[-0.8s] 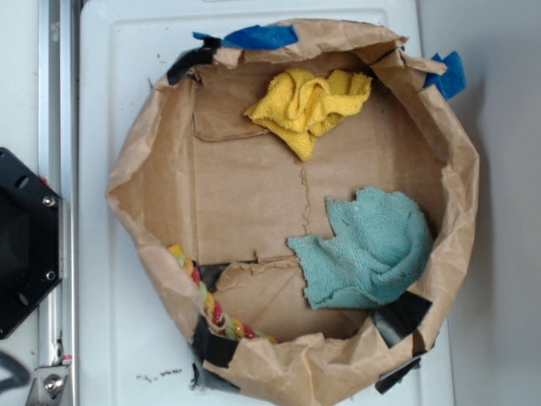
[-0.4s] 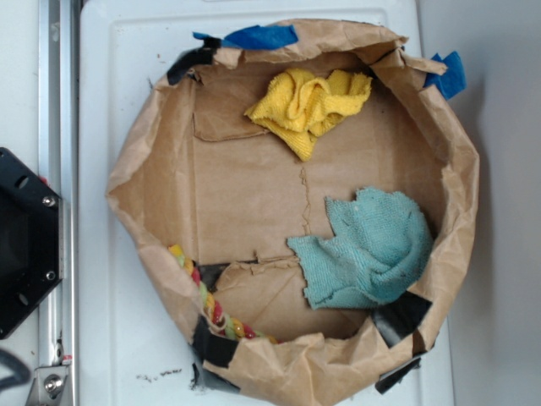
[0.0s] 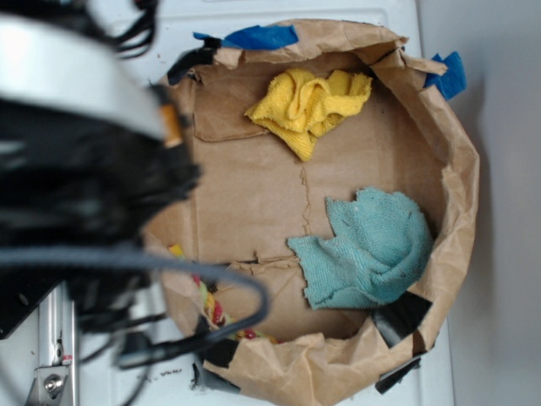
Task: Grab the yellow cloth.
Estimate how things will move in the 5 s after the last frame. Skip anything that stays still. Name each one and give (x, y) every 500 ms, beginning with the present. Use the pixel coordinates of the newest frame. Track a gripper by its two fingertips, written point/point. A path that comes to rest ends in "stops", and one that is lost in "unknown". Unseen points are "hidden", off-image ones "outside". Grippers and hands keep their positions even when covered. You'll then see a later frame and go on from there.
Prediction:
robot's right gripper: (119, 169)/(134, 298) (233, 149)/(289, 251) (245, 169)/(333, 228) (241, 168)/(333, 217) (250, 185)/(334, 218) (235, 182)/(313, 209) (249, 152)/(323, 180) (271, 136)/(343, 163) (271, 124)/(342, 153) (272, 121)/(339, 151) (276, 119)/(339, 148)

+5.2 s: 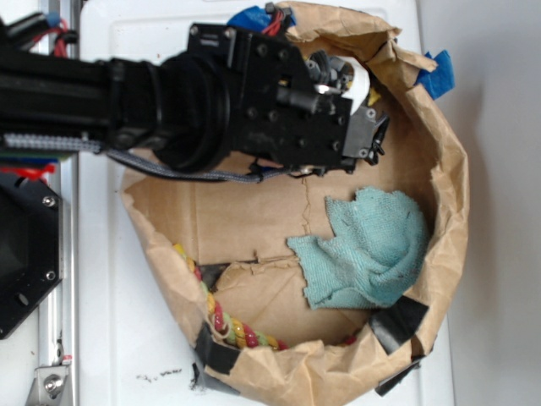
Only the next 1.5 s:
yellow cloth: (320, 110) (317, 133) (315, 155) (295, 187)
robot's right gripper: (282, 122)/(337, 147) (298, 126)/(323, 138) (300, 149)/(320, 162) (289, 204)/(306, 225)

